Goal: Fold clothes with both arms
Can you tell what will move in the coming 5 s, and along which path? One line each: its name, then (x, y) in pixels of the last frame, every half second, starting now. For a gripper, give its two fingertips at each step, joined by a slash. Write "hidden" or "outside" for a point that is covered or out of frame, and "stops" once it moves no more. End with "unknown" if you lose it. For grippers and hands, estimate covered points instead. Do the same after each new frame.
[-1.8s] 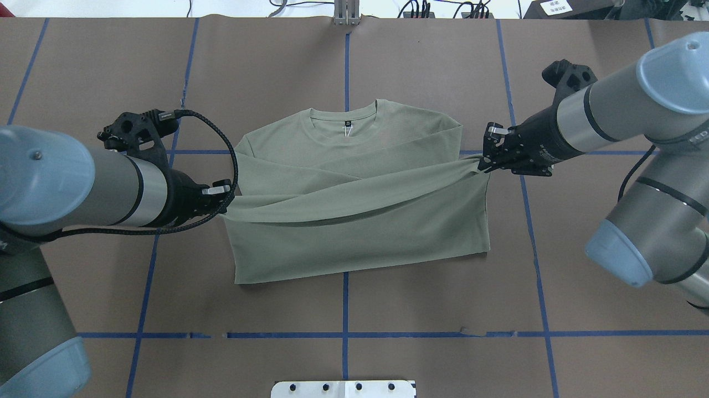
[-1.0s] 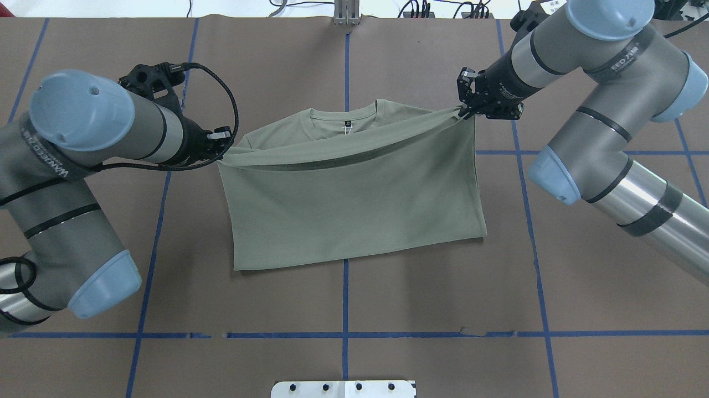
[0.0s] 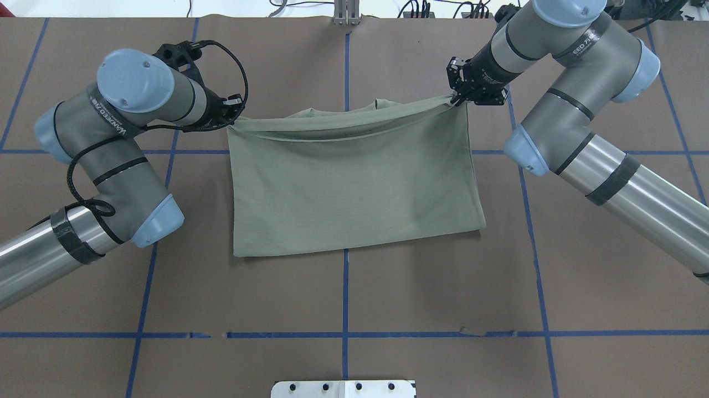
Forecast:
olive green shirt: (354, 178) (354, 177) (353, 176) (354, 177) (354, 178) (354, 178) (354, 178) (354, 178) (354, 178) (364, 184) (385, 196)
robot's left gripper: (229, 121)/(230, 121) (224, 120)/(225, 119) (228, 117)/(229, 117) (222, 121)/(236, 116) (210, 123)/(248, 109) (214, 120)/(252, 105) stops
robot's right gripper: (454, 101)/(455, 102) (457, 101)/(458, 102) (449, 101)/(451, 102) (438, 99)/(450, 106) (436, 96)/(469, 114) (454, 156)/(491, 172) (457, 200)/(495, 212) (459, 205)/(492, 215) (462, 208)/(485, 215) (475, 212)/(475, 212) (512, 238)/(512, 238)

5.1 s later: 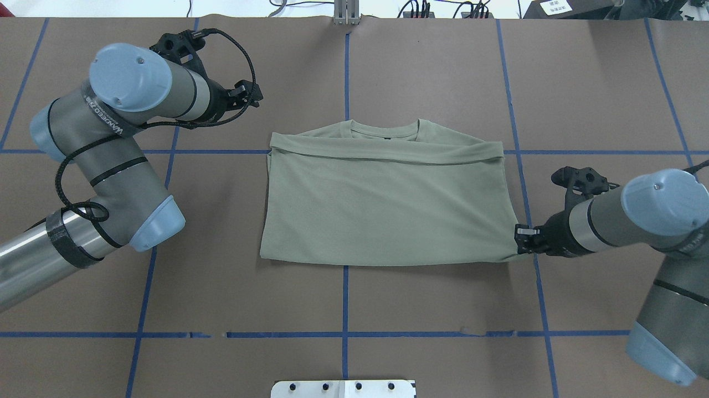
olive green shirt: (389, 198) (431, 244) (458, 274) (463, 281) stops
robot's left gripper: (217, 119)/(255, 103) (217, 120)/(255, 104) (216, 119)/(255, 103) (234, 141)/(274, 126) (277, 224)/(316, 205) (302, 292)/(339, 267) (303, 294)/(338, 270) (306, 292)/(339, 270) (308, 288)/(337, 269) (318, 281)/(333, 271) (323, 262)/(325, 261)
robot's right gripper: (519, 249)/(520, 249) (549, 335)/(549, 335) outside (532, 358)/(569, 363) (515, 254)/(557, 268) (514, 231)/(555, 246) (510, 228)/(552, 243) (510, 228)/(552, 244) (511, 228)/(552, 243) (513, 224)/(554, 240) (515, 220)/(557, 236)

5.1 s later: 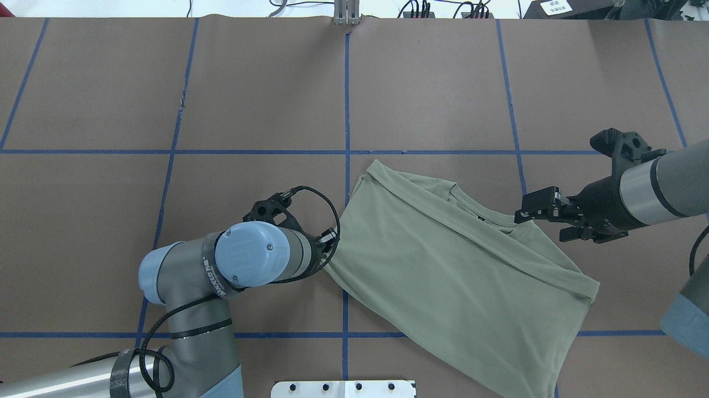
olive green shirt: (462, 277) (426, 259) (392, 238) (371, 213) (361, 190) (355, 180) stops
robot's left gripper: (321, 255)/(322, 254) (294, 201)/(296, 200) (278, 155)/(279, 154) (277, 116)/(278, 115) (297, 80)/(298, 79) (303, 66)/(305, 66) (293, 64)/(314, 54) (268, 67)/(302, 54) (238, 86)/(276, 77) (221, 108)/(263, 100) (224, 122)/(266, 114)
robot's right gripper: (516, 219)/(557, 235) (520, 210)/(561, 227) (516, 197)/(556, 215) (513, 192)/(554, 210) (511, 189)/(552, 207) (512, 187)/(553, 205) (510, 179)/(550, 198) (502, 181)/(542, 198) (450, 206)/(496, 214) (397, 230)/(441, 231) (391, 247)/(434, 246)

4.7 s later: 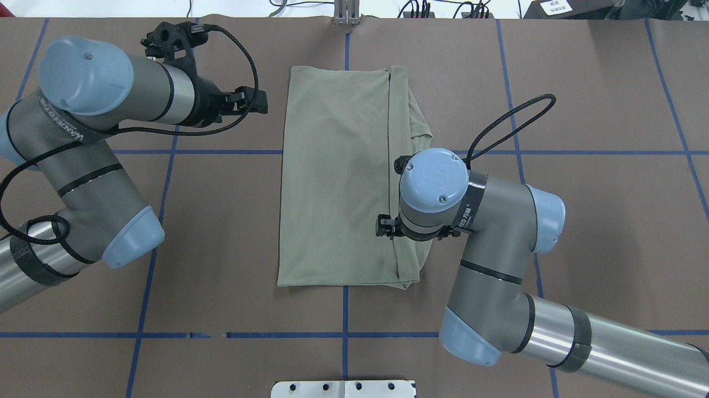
robot's left gripper: (223, 116)/(264, 108) (226, 125)/(268, 117) (230, 131)/(272, 124) (232, 135)/(273, 128) (235, 140)/(276, 133) (240, 142)/(281, 135) (241, 142)/(282, 135) (239, 143)/(280, 136) (224, 147)/(265, 141) (212, 153)/(252, 146) (212, 153)/(252, 147)
robot's right gripper: (393, 235)/(437, 235) (391, 254)/(433, 252) (394, 265)/(436, 262) (400, 266)/(441, 263) (411, 260)/(453, 257) (449, 258)/(492, 253) (443, 230)/(487, 225) (399, 197)/(441, 189) (380, 184)/(417, 175) (387, 180)/(418, 172) (390, 173)/(413, 167)

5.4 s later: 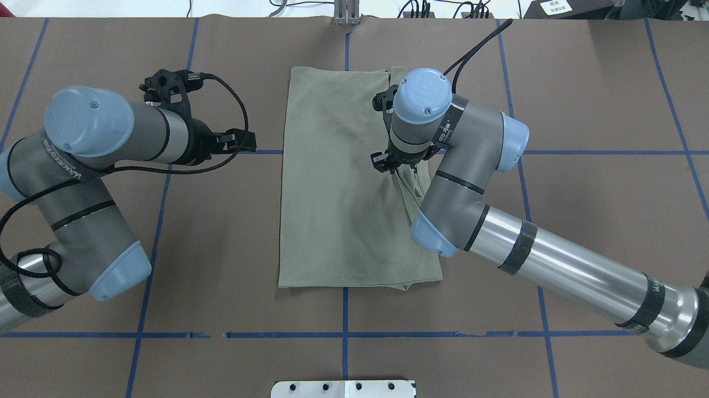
robot's left gripper: (212, 153)/(253, 147) (212, 154)/(253, 148) (212, 154)/(253, 148) (212, 154)/(253, 148) (213, 154)/(254, 148) (216, 153)/(256, 146) (216, 153)/(257, 146) (217, 150)/(258, 144) (217, 145)/(259, 139) (217, 138)/(259, 131) (216, 138)/(258, 130)
robot's right gripper: (391, 171)/(411, 165) (392, 171)/(408, 166) (395, 172)/(404, 169) (395, 173)/(402, 171) (395, 175)/(401, 173) (405, 172)/(405, 172) (440, 176)/(441, 176) (440, 177)/(455, 173) (415, 157)/(452, 148) (409, 134)/(445, 123) (408, 127)/(443, 115)

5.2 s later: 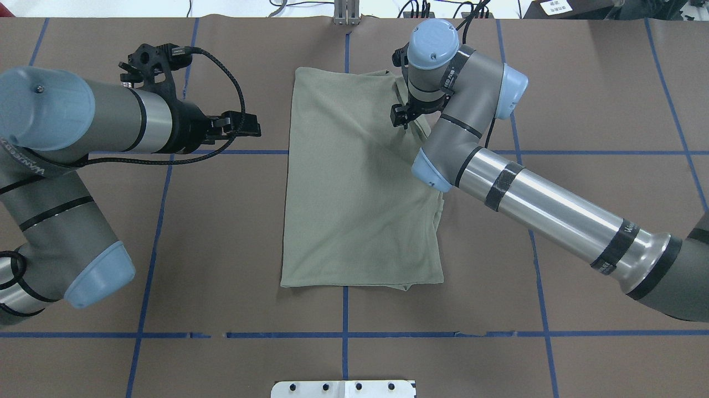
robot's left gripper: (216, 137)/(258, 130) (216, 138)/(258, 131) (216, 138)/(259, 131) (223, 153)/(264, 141) (265, 241)/(301, 215) (272, 279)/(305, 251) (270, 278)/(302, 253) (277, 286)/(305, 264) (280, 279)/(303, 262) (288, 274)/(298, 266) (289, 277)/(300, 269)
robot's right gripper: (406, 126)/(441, 114) (414, 123)/(448, 111) (448, 110)/(482, 97) (440, 101)/(476, 91) (426, 124)/(465, 120) (411, 144)/(451, 144) (410, 149)/(450, 149) (412, 151)/(452, 150) (414, 152)/(454, 152) stops

